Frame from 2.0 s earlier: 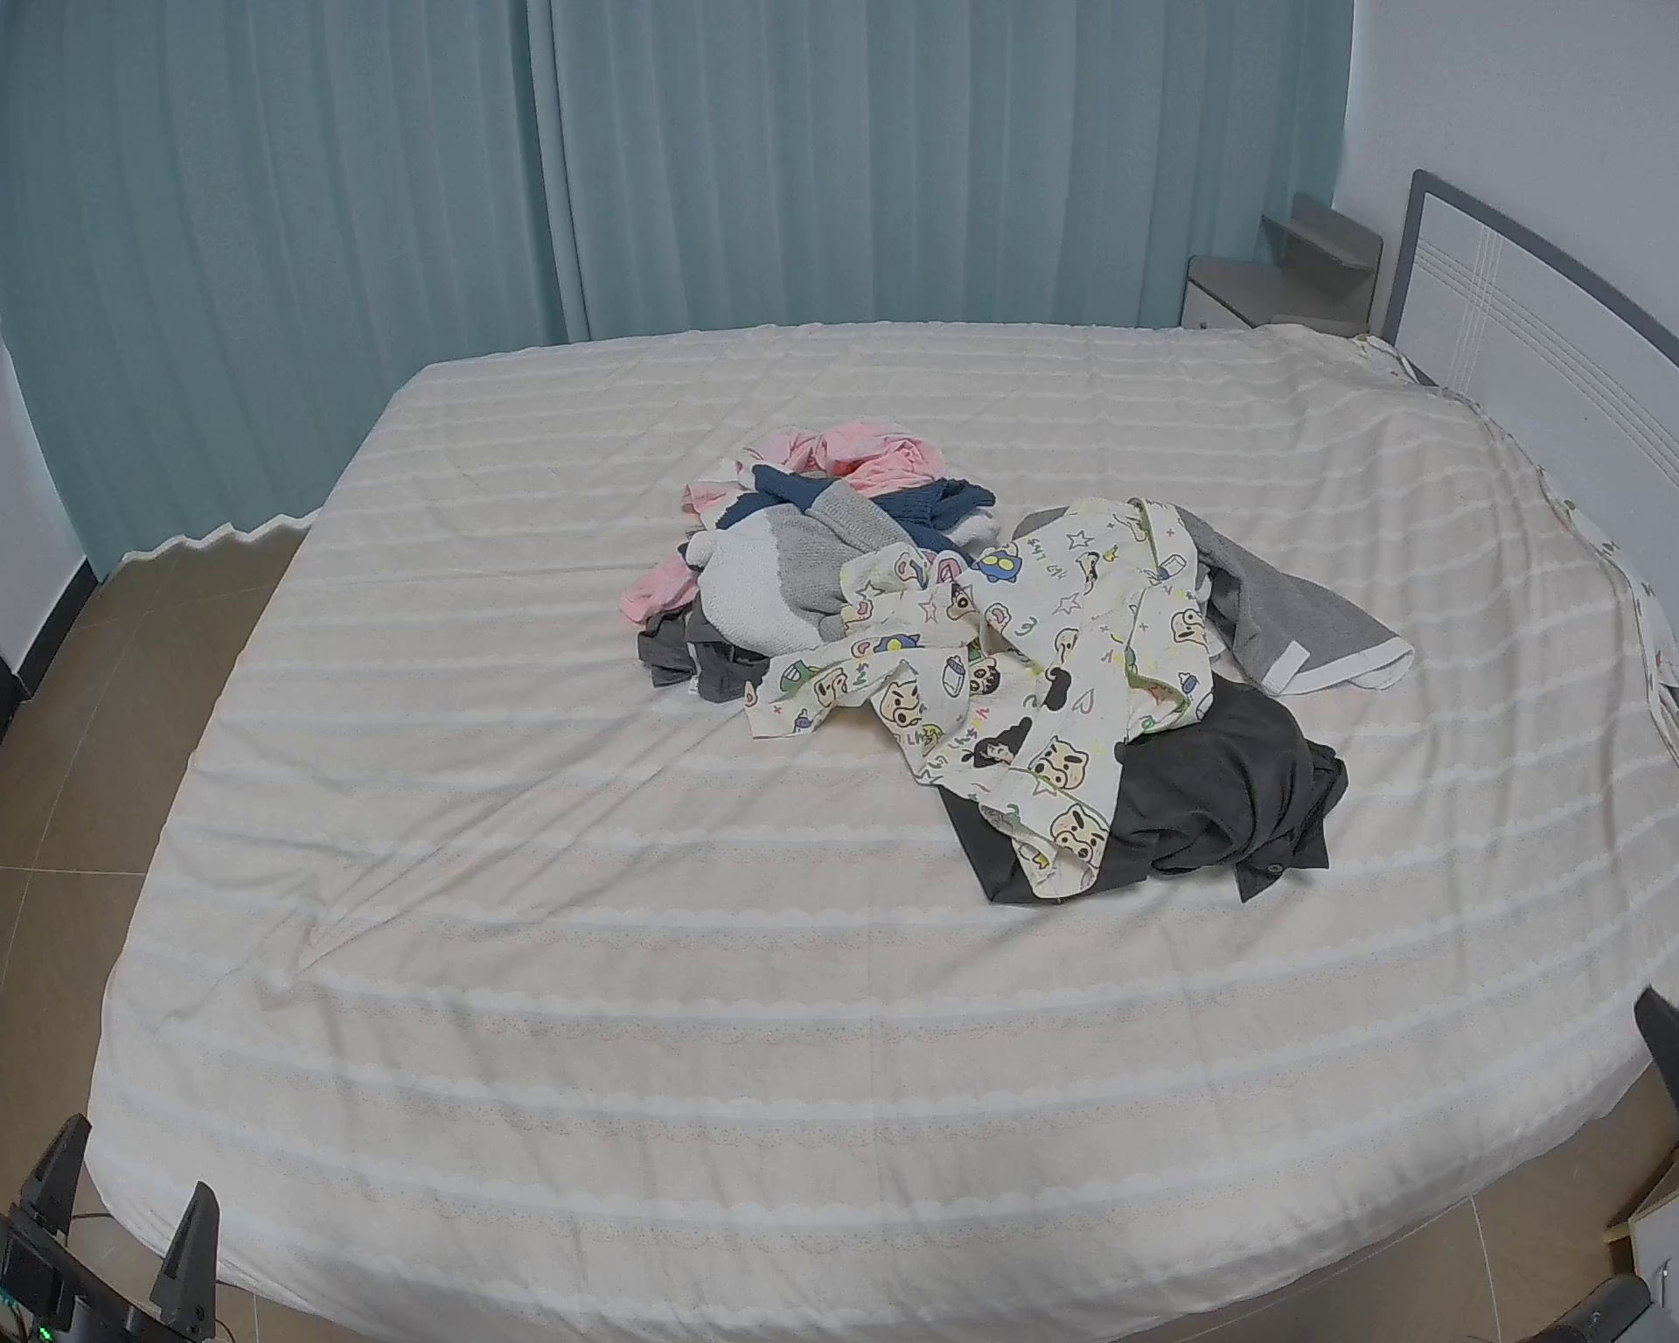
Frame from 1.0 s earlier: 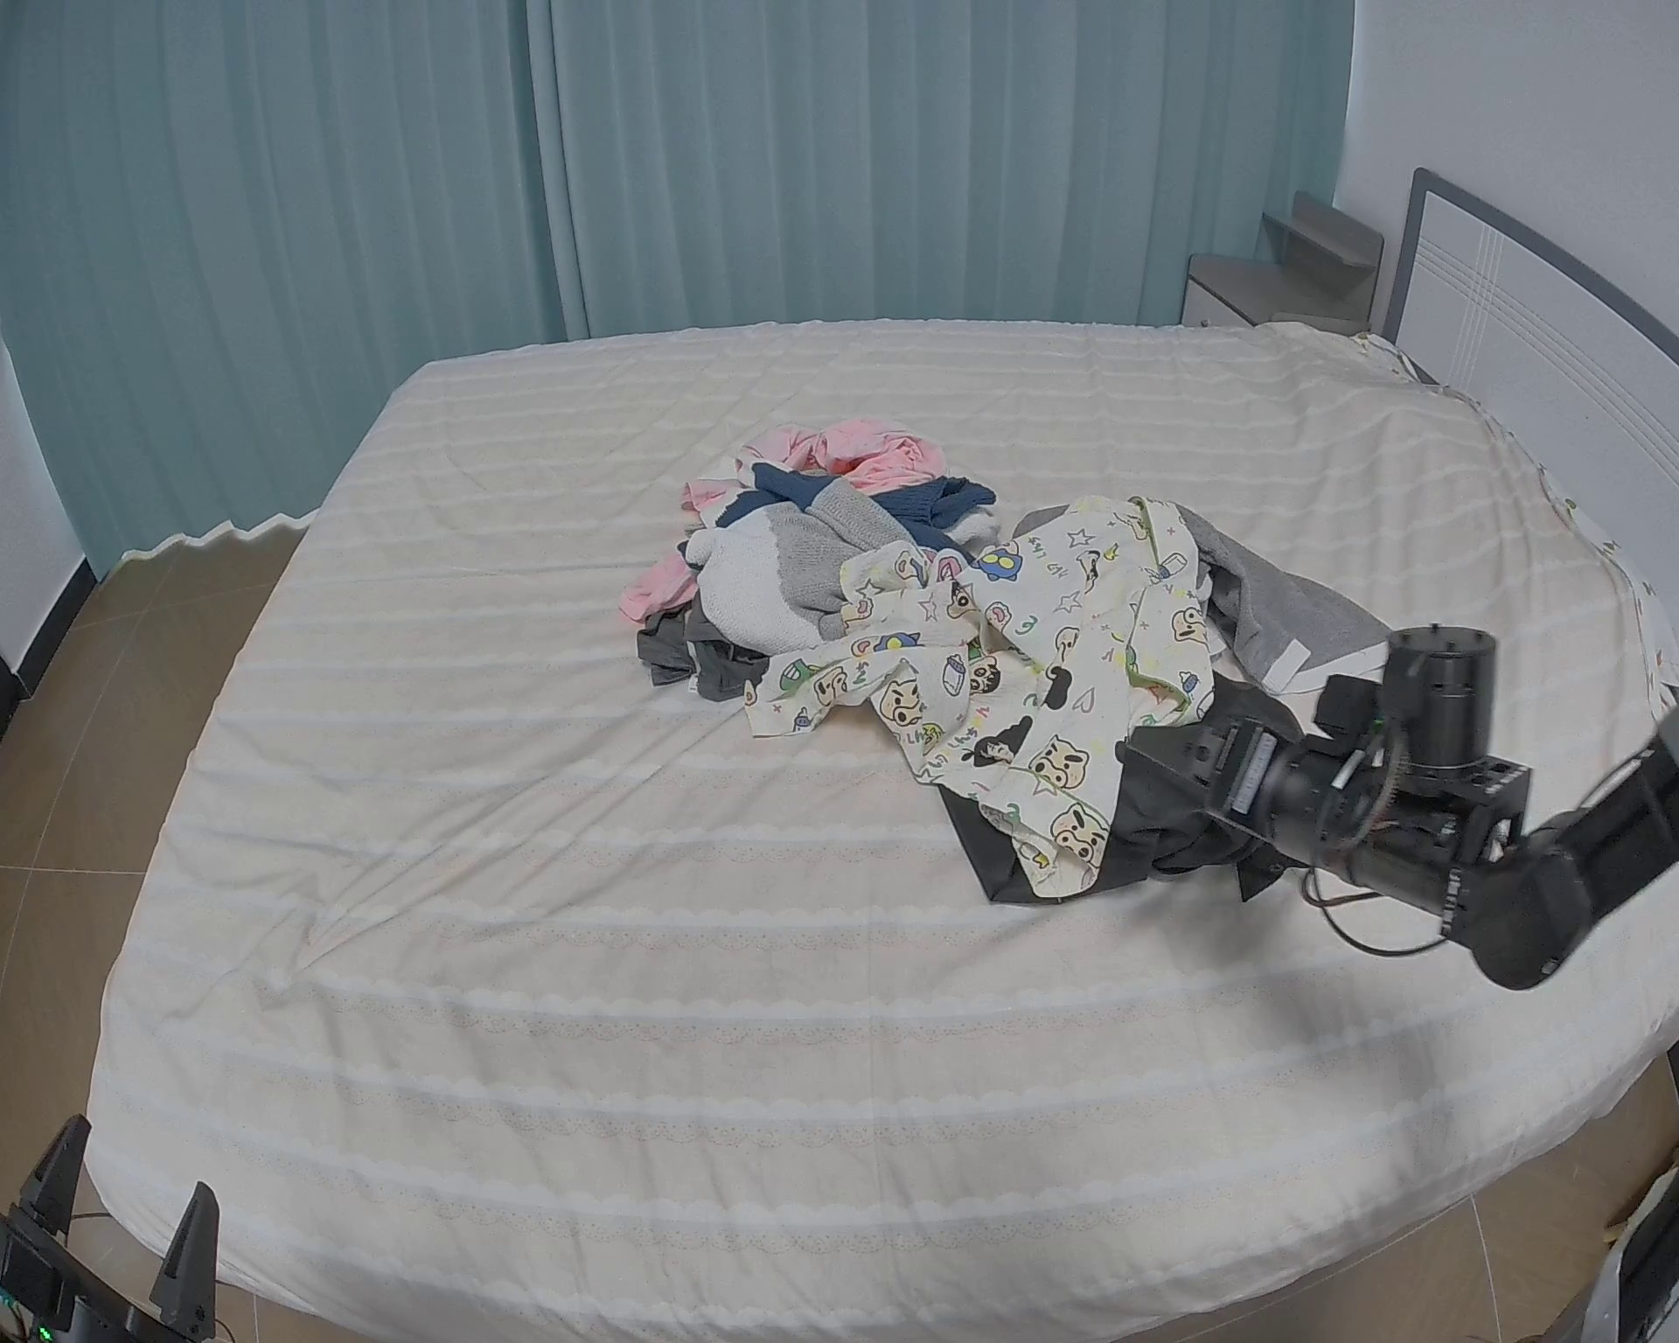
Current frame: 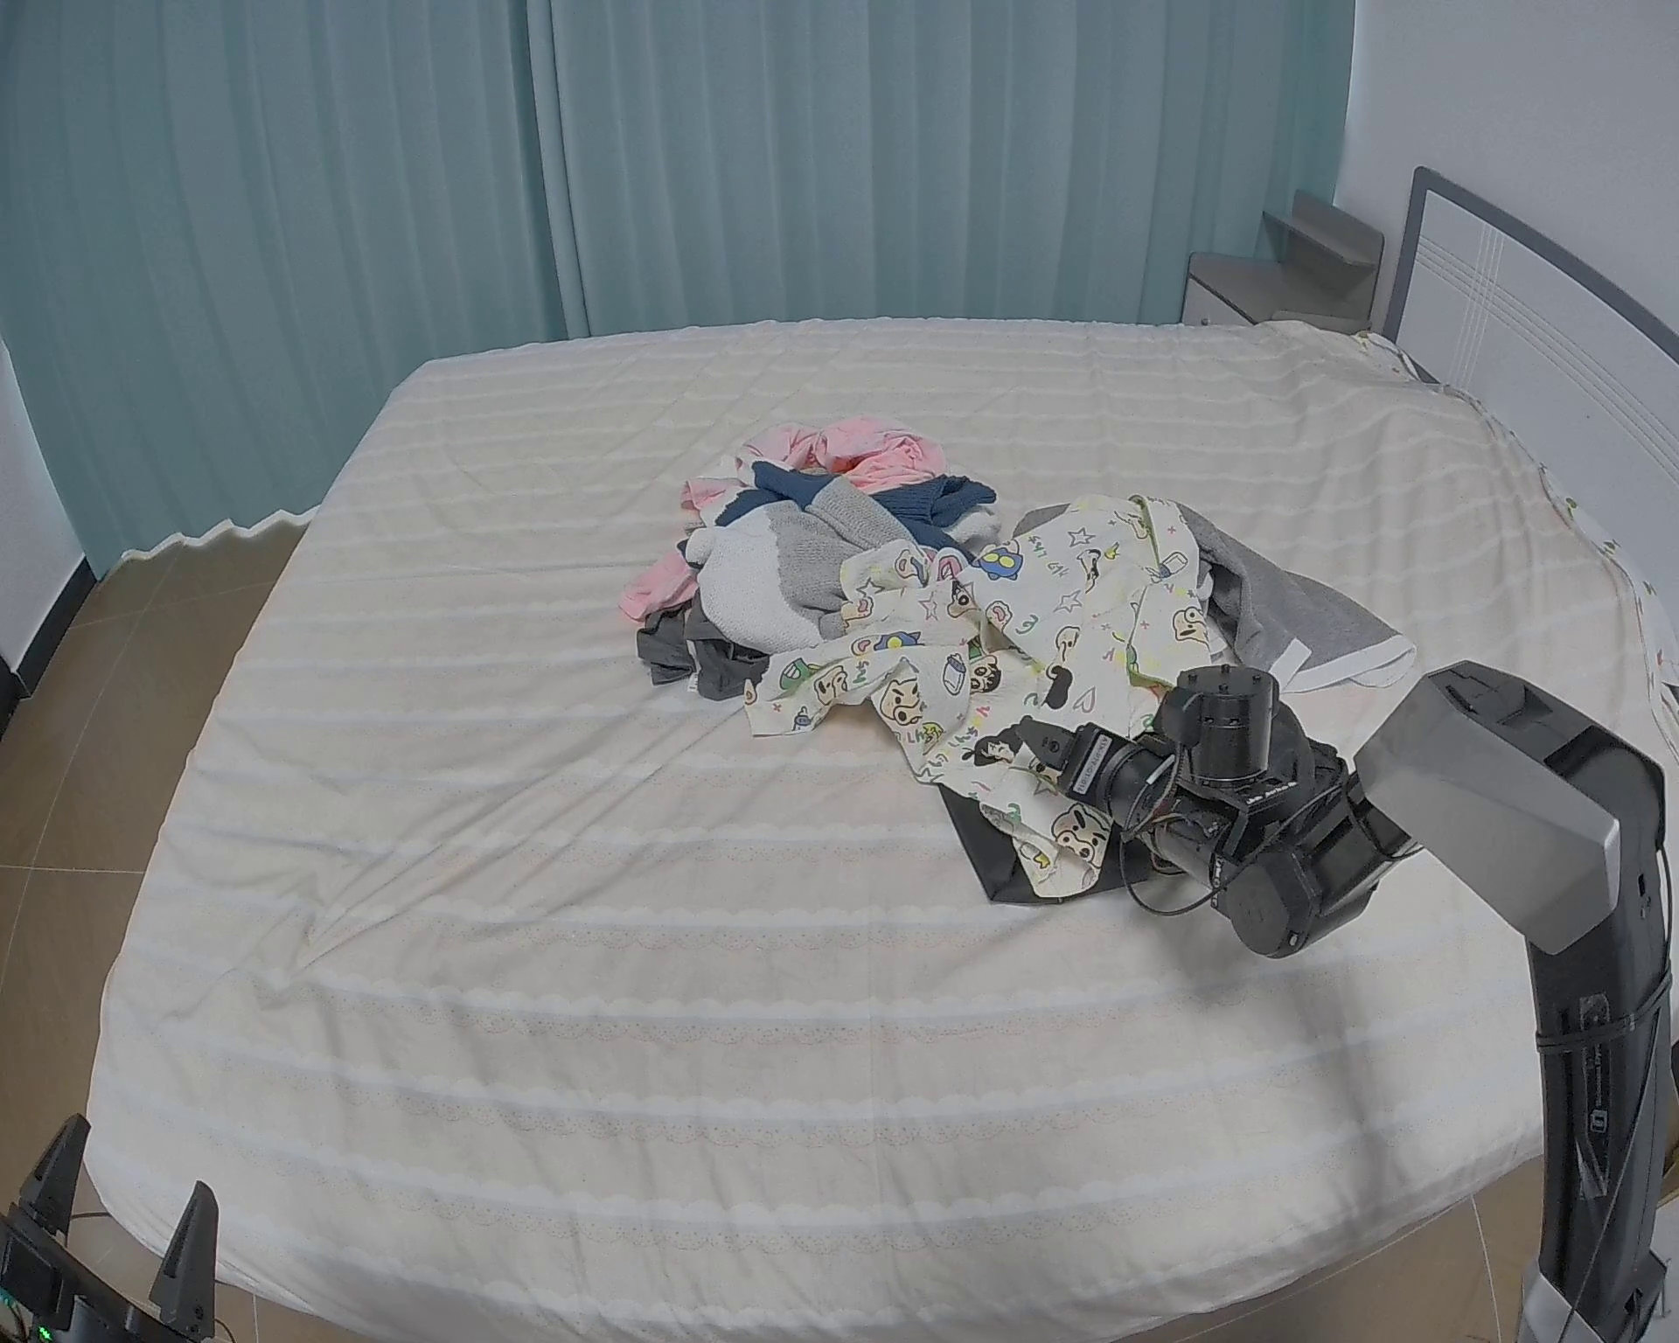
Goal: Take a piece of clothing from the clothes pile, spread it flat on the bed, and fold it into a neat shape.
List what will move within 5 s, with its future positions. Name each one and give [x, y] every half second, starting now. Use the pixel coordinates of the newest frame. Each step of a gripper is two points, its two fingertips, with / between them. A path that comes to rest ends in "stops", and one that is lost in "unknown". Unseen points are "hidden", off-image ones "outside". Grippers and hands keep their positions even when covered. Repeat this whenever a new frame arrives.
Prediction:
cartoon print pajama shirt: [1018, 669] [1018, 669] [1022, 692] [1026, 715] [1040, 728] [1068, 725] [1096, 722] [980, 669] [929, 668] stops
robot's left gripper: [82, 1128]/[199, 1195] [82, 1128]/[199, 1195] [82, 1128]/[199, 1195] [82, 1128]/[199, 1196] [83, 1126]/[203, 1199] outside/[76, 1193] [357, 1040]/[437, 1234] [674, 1080]/[775, 1240] [730, 1074]/[852, 1207] [749, 1017]/[888, 1119] [772, 963]/[924, 1032]
robot's right gripper: [1026, 713]/[1116, 754] [999, 738]/[1067, 764] [1059, 768]/[1063, 770] [1127, 752]/[1132, 754] [1260, 673]/[1263, 675] [1321, 540]/[1322, 542] [1179, 320]/[1181, 326] [973, 162]/[978, 169] [904, 176]/[911, 183] stops

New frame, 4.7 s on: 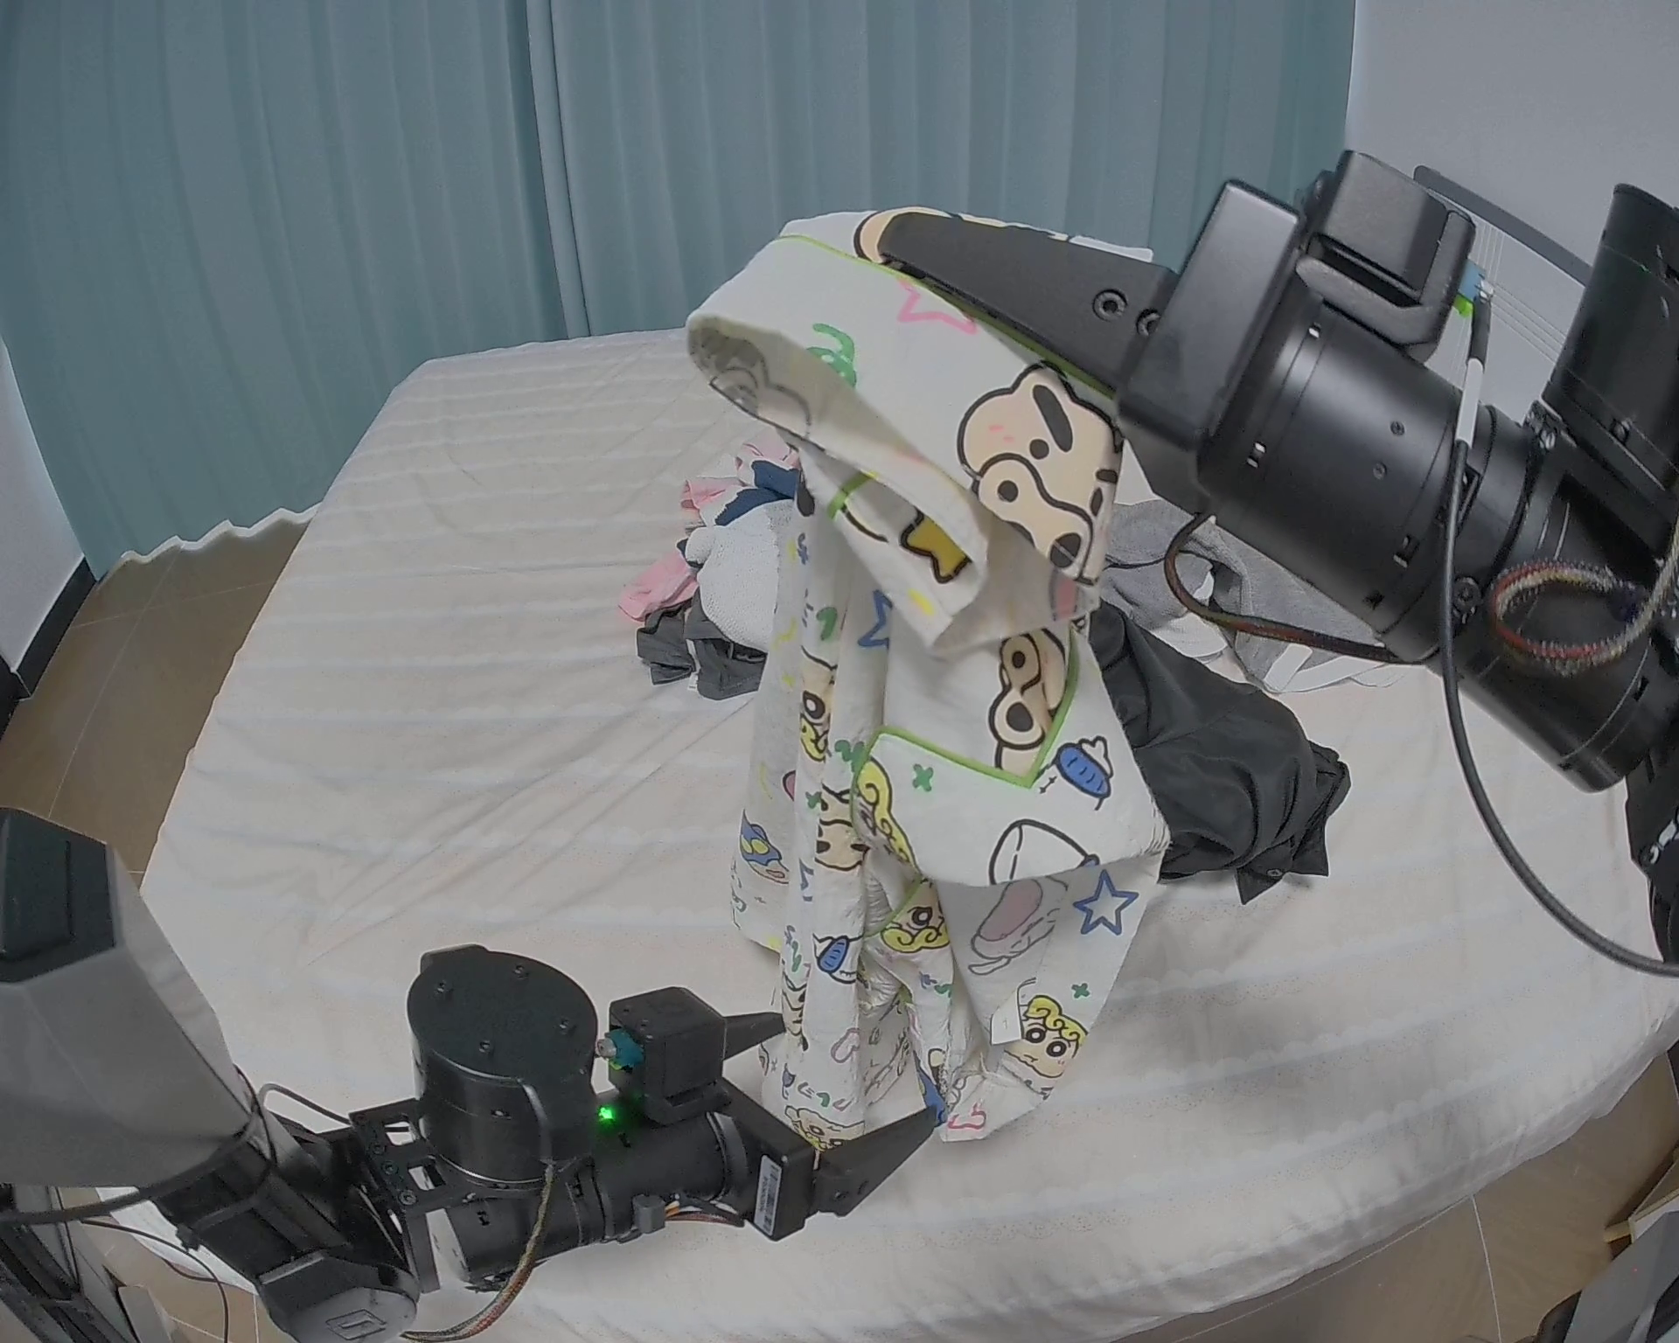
cartoon print pajama shirt: [931, 677] [947, 665] [970, 656] [1009, 656] [1017, 675] [1051, 668] [1061, 651] [1044, 642] [1031, 637] [1044, 659] [1067, 690]
robot's left gripper: [778, 1018]/[922, 1108] [746, 942]/[897, 1002] [666, 940]/[812, 998] [669, 1017]/[804, 1097] [706, 1121]/[826, 1226] [711, 1083]/[837, 1168] [713, 1045]/[843, 1142] [760, 968]/[900, 1035] [730, 878]/[873, 938] [736, 818]/[878, 870] [816, 861]/[823, 864]
robot's right gripper: [909, 189]/[915, 196] [920, 187]/[926, 194] [1017, 185]/[1021, 192] [1073, 178]/[1076, 184] [1084, 168]/[1088, 175] [1123, 182]/[1126, 188] [1116, 170]/[1119, 176] [1049, 142]/[1052, 149] [1040, 134]/[1044, 142] [1047, 147]/[1051, 155] [1070, 179]/[1073, 187]

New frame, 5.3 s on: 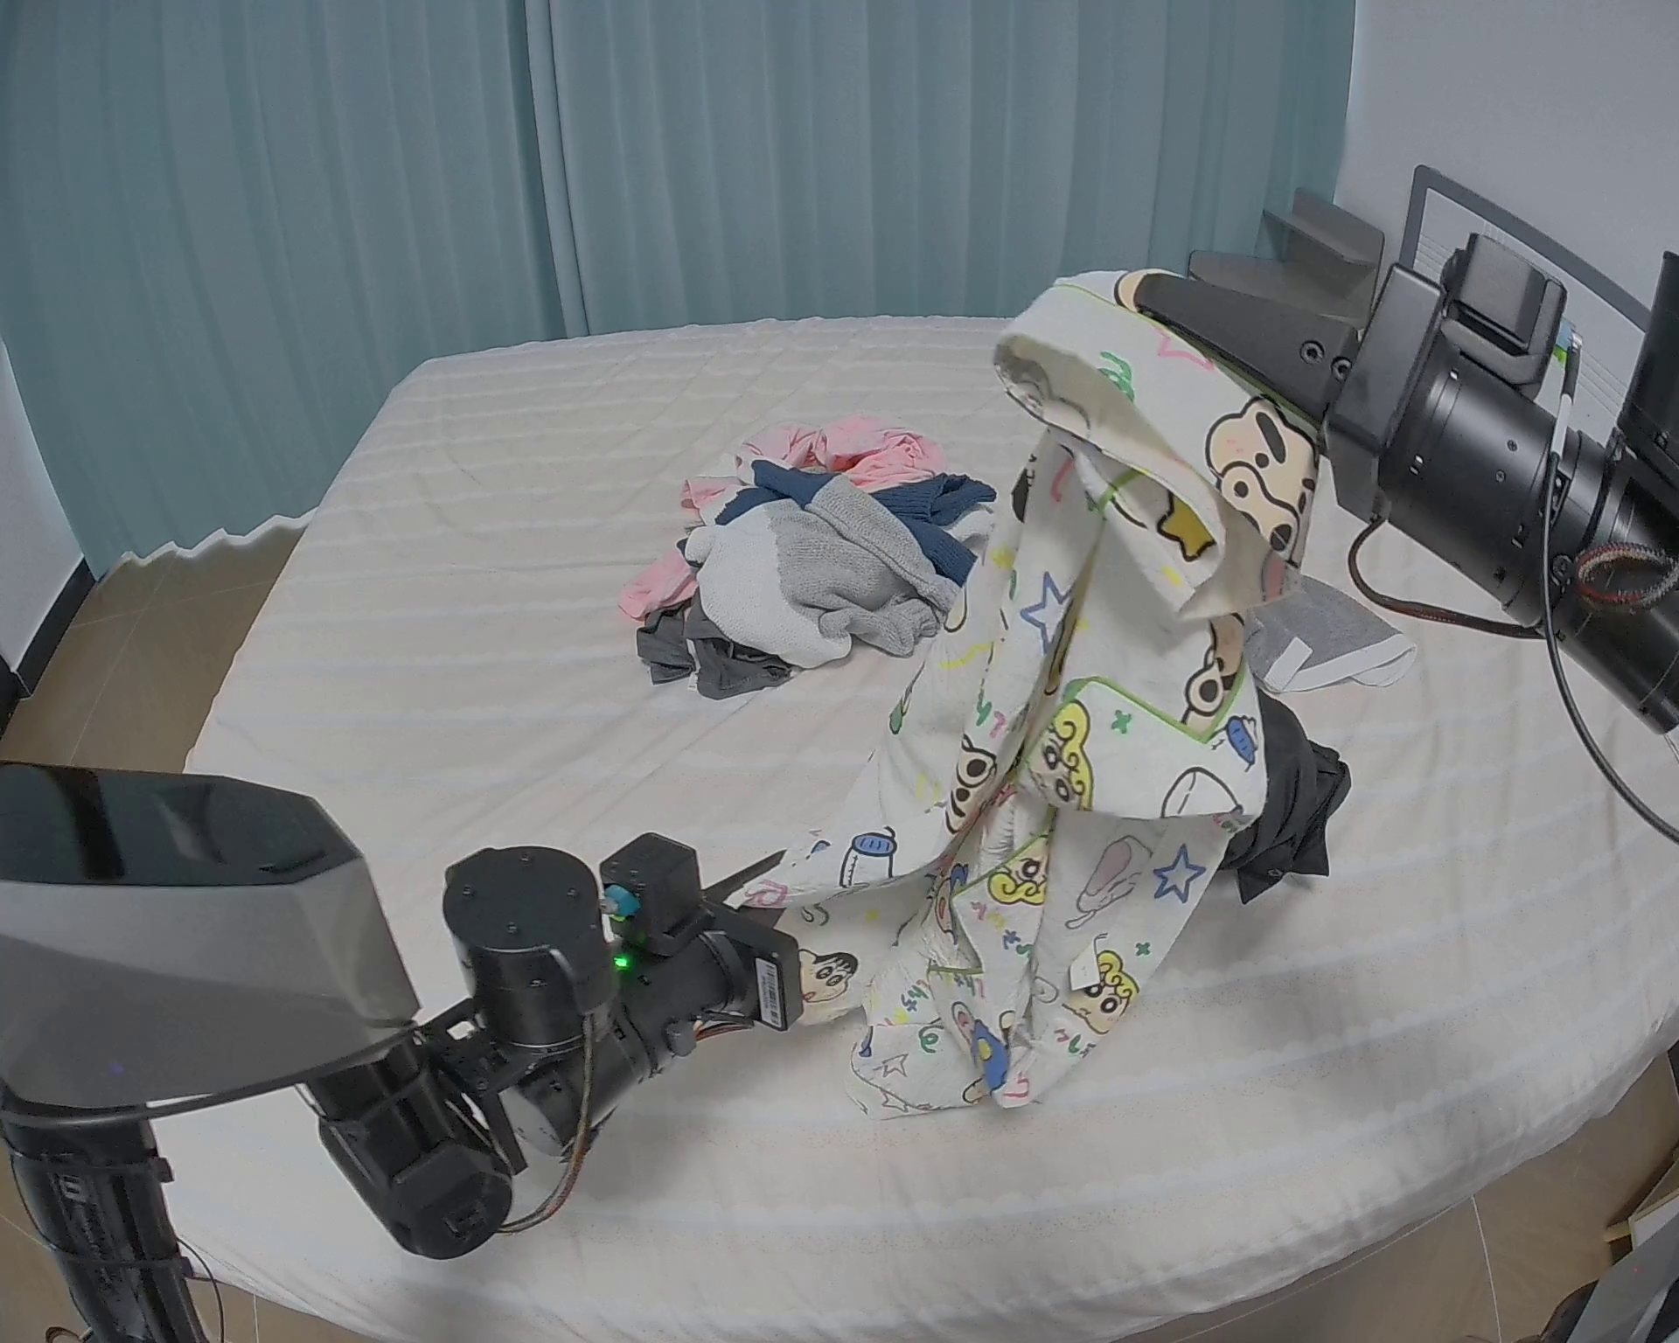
cartoon print pajama shirt: [1081, 708] [1037, 716] [931, 682] [835, 599] [825, 595] [822, 616] [827, 648] [822, 650] [810, 644] [806, 654] [801, 661]
robot's left gripper: [783, 852]/[789, 854] [609, 748]/[615, 749] [357, 595]/[363, 595] [123, 386]/[127, 384] [114, 391]/[118, 389] [109, 400]/[113, 398] [110, 440]/[114, 438] [108, 449]/[112, 447] [95, 457]/[99, 455] [95, 476]/[99, 475] [87, 502]/[91, 501]
robot's right gripper: [1159, 262]/[1162, 267] [1310, 300]/[1313, 305] [1445, 290]/[1446, 295] [1533, 235]/[1532, 241] [1524, 267]/[1523, 273] stops

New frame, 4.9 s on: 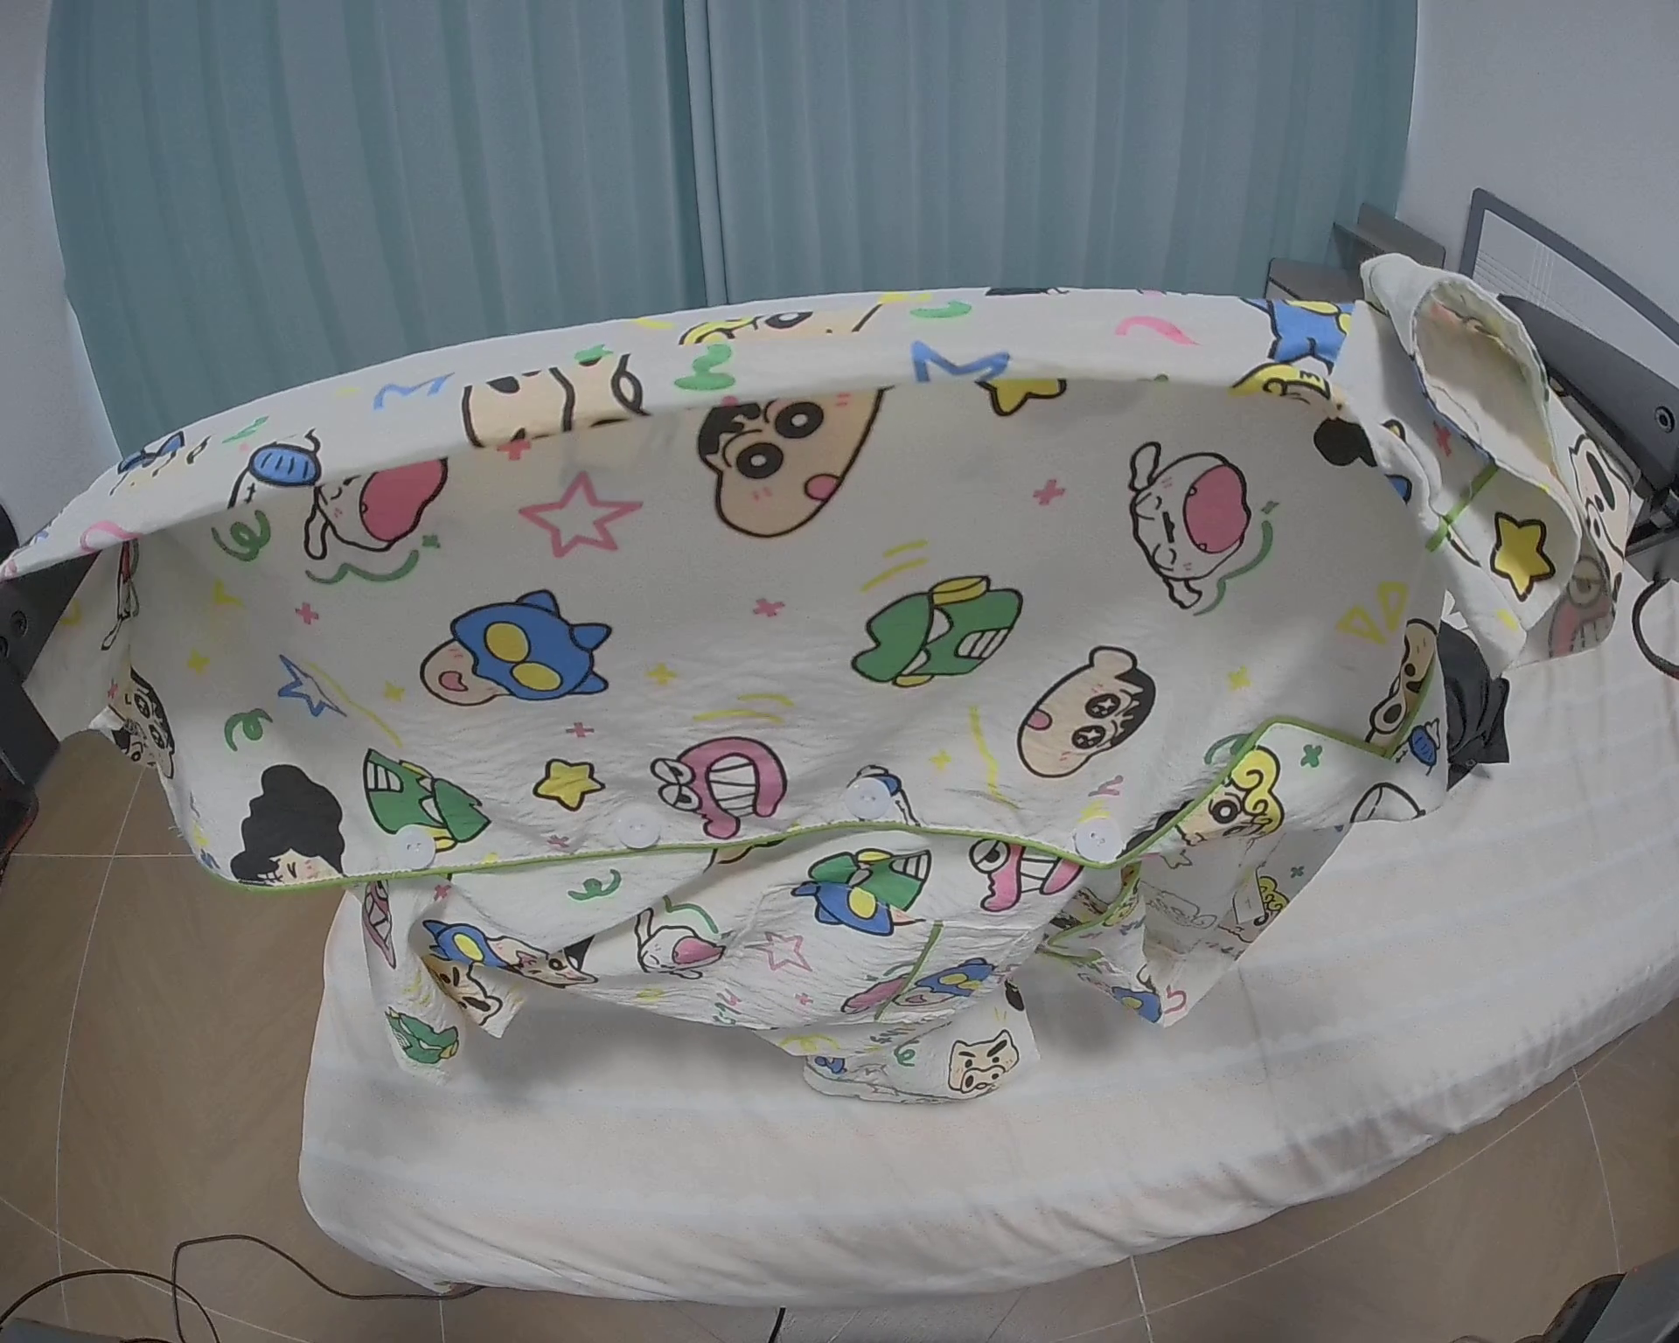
cartoon print pajama shirt: [803, 661] [797, 661] [808, 678] [826, 766] [866, 871] [862, 925] [857, 966] [844, 998] [828, 1030] [821, 1052] [820, 1066]
robot's left gripper: [88, 499]/[92, 498] [86, 507]/[90, 506] [87, 526]/[90, 526] [119, 620]/[123, 620] [234, 769]/[239, 771] [344, 821]/[349, 822] [417, 762]/[422, 762] [468, 780]/[473, 780] [487, 809]/[492, 809] [501, 812]/[505, 812] [501, 847]/[505, 846]
robot's right gripper: [1515, 280]/[1513, 285] [1538, 268]/[1537, 273] [1574, 258]/[1572, 263] [1575, 283]/[1573, 288] [1466, 451]/[1466, 455] [1369, 560]/[1371, 563] [1305, 563]/[1307, 565] [1206, 621]/[1210, 623] [1137, 674]/[1141, 675] [1095, 717]/[1099, 718] [1074, 734]/[1077, 735]

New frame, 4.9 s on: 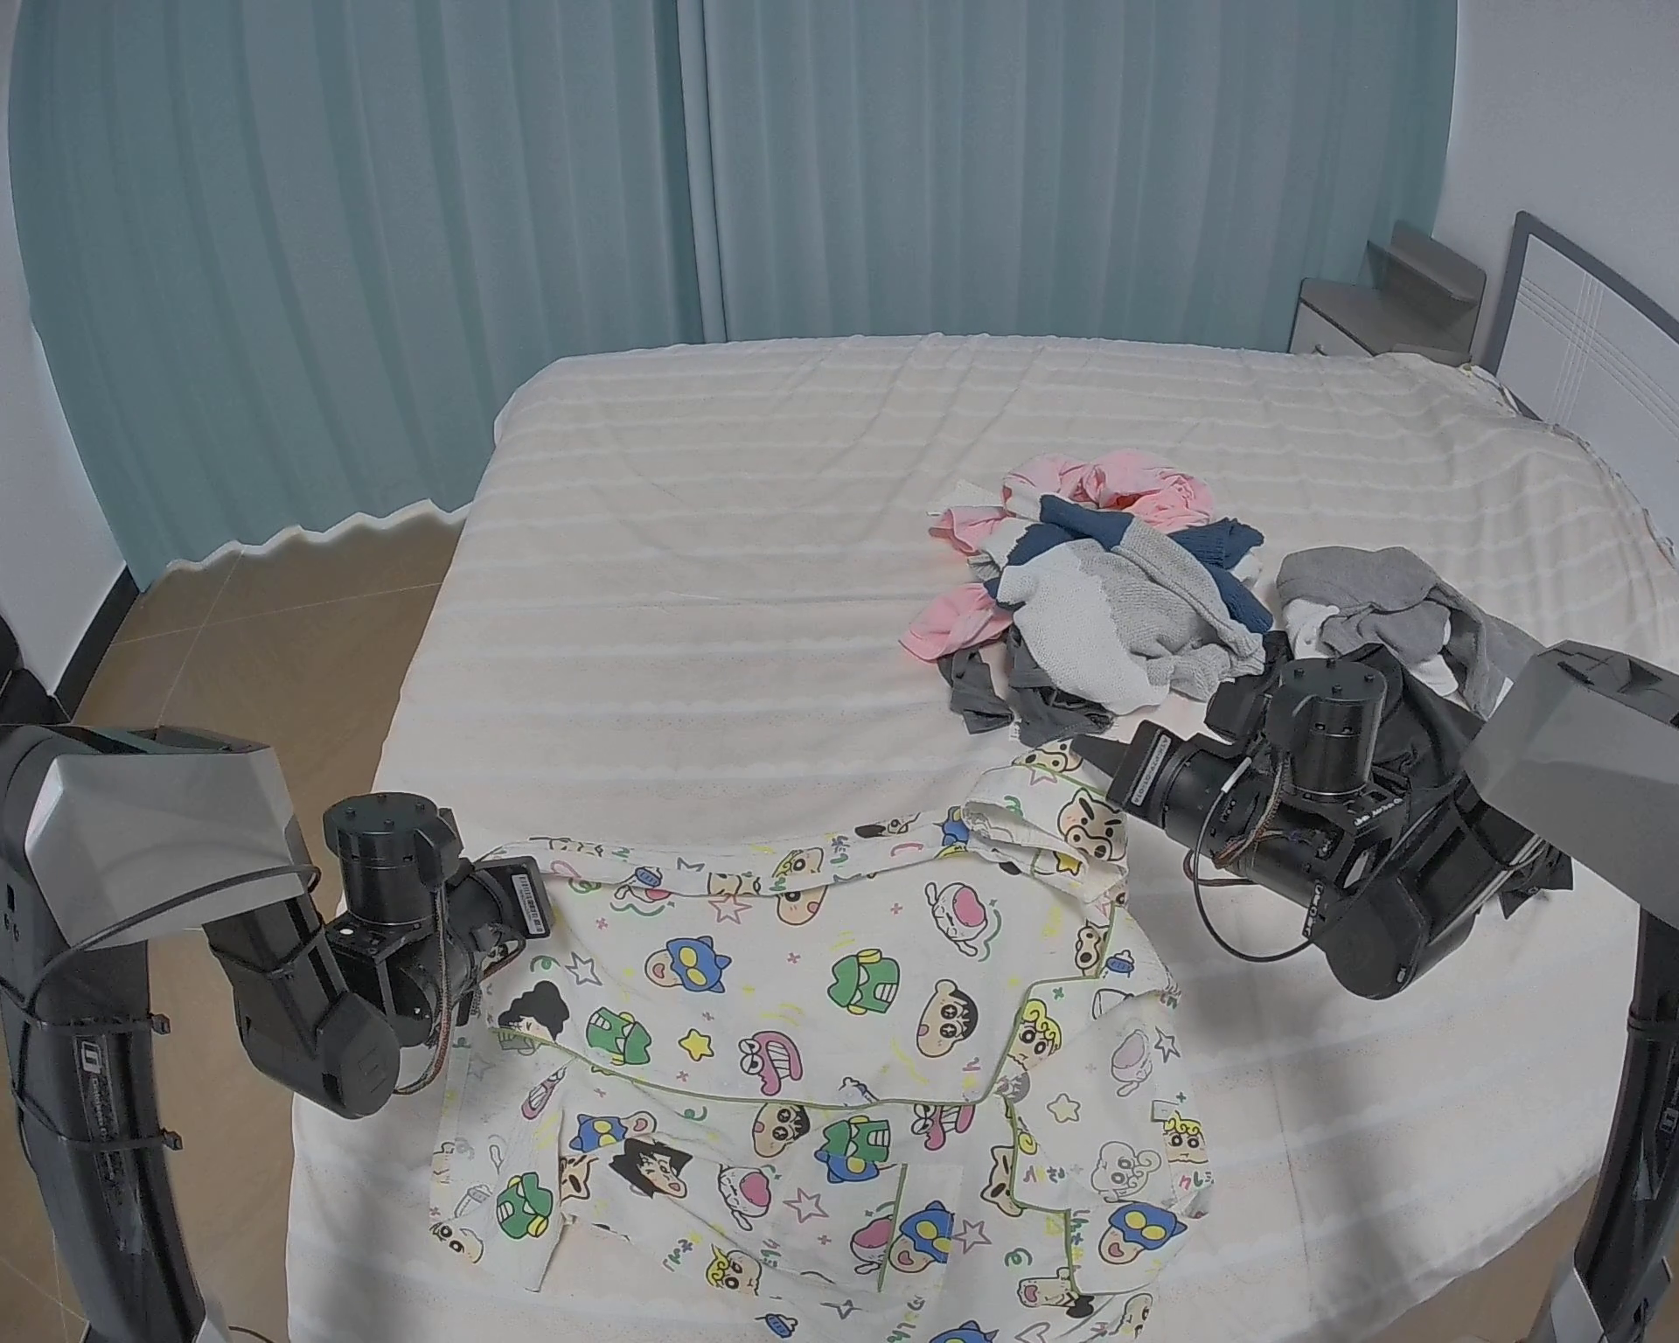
cartoon print pajama shirt: [821, 1065] [813, 1068] [816, 1070] [816, 1065] [816, 1062] [816, 1062] [816, 1062] [816, 1062] [829, 1021] [839, 989] [839, 989]
robot's left gripper: [502, 850]/[506, 850] [487, 840]/[491, 839] [410, 840]/[513, 817] [345, 831]/[440, 805] [347, 981]/[425, 913] [379, 1176]/[434, 1062] [390, 1176]/[449, 1071] [438, 1246]/[507, 1153] [451, 1250]/[516, 1151] [486, 1180]/[528, 1055] [500, 1158]/[543, 1042]
robot's right gripper: [1077, 728]/[1080, 730] [1065, 742]/[1070, 744] [1065, 689]/[1131, 745] [1117, 713]/[1181, 779] [1253, 700]/[1306, 779] [1418, 794]/[1437, 869] [1442, 769]/[1451, 853] [1442, 764]/[1449, 848] [1448, 760]/[1453, 844] [1466, 747]/[1463, 830] [1478, 738]/[1472, 821]

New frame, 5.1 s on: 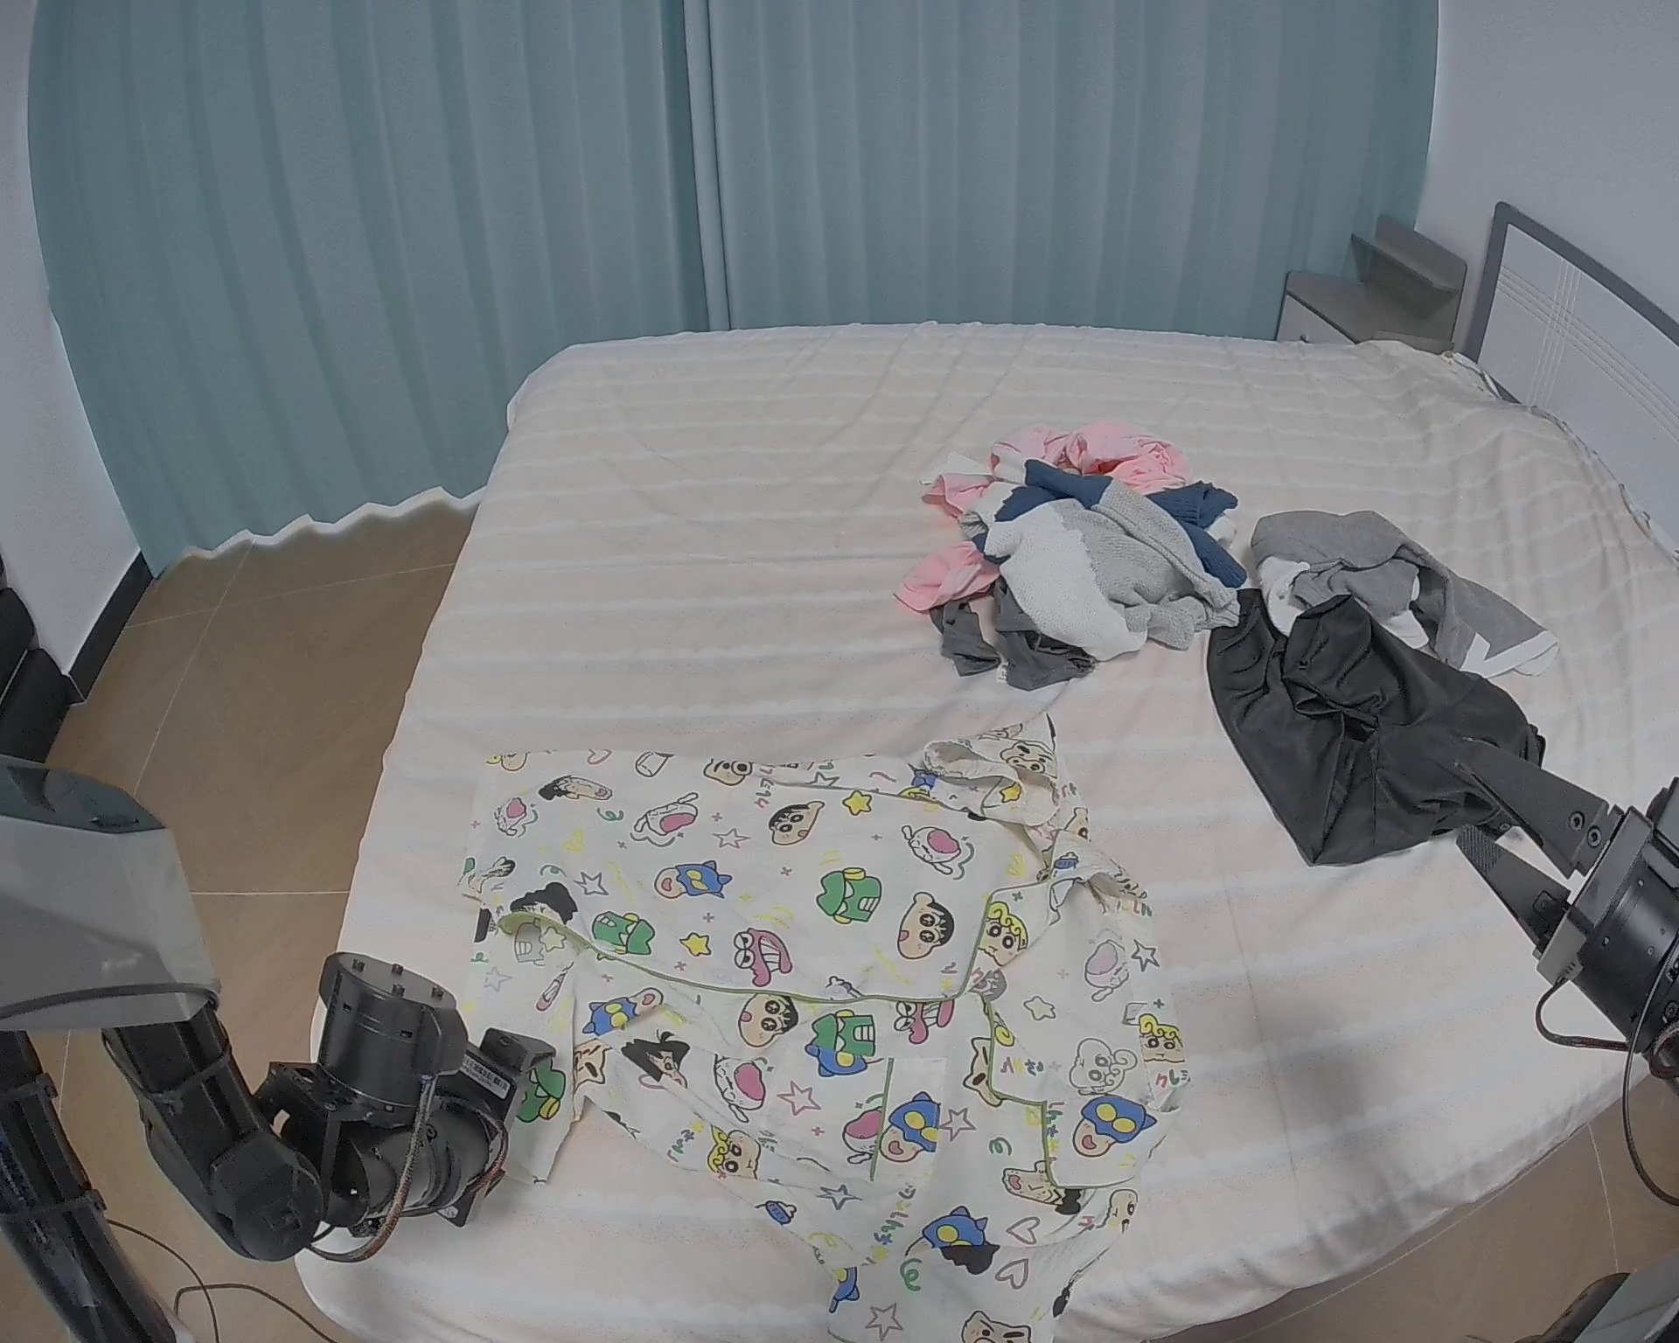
robot's left gripper: [500, 1166]/[544, 1051] [503, 1152]/[549, 1039] [511, 1132]/[556, 1020] [515, 1076]/[517, 1072] [466, 1006]/[468, 1002] [407, 917]/[409, 913] [377, 877]/[380, 874] [394, 878]/[400, 868] [326, 893]/[383, 805] [348, 1045]/[425, 1006] [367, 1112]/[443, 1089]
robot's right gripper: [1479, 737]/[1472, 820] [1481, 736]/[1474, 819] [1485, 732]/[1476, 815] [1496, 718]/[1484, 803] stops

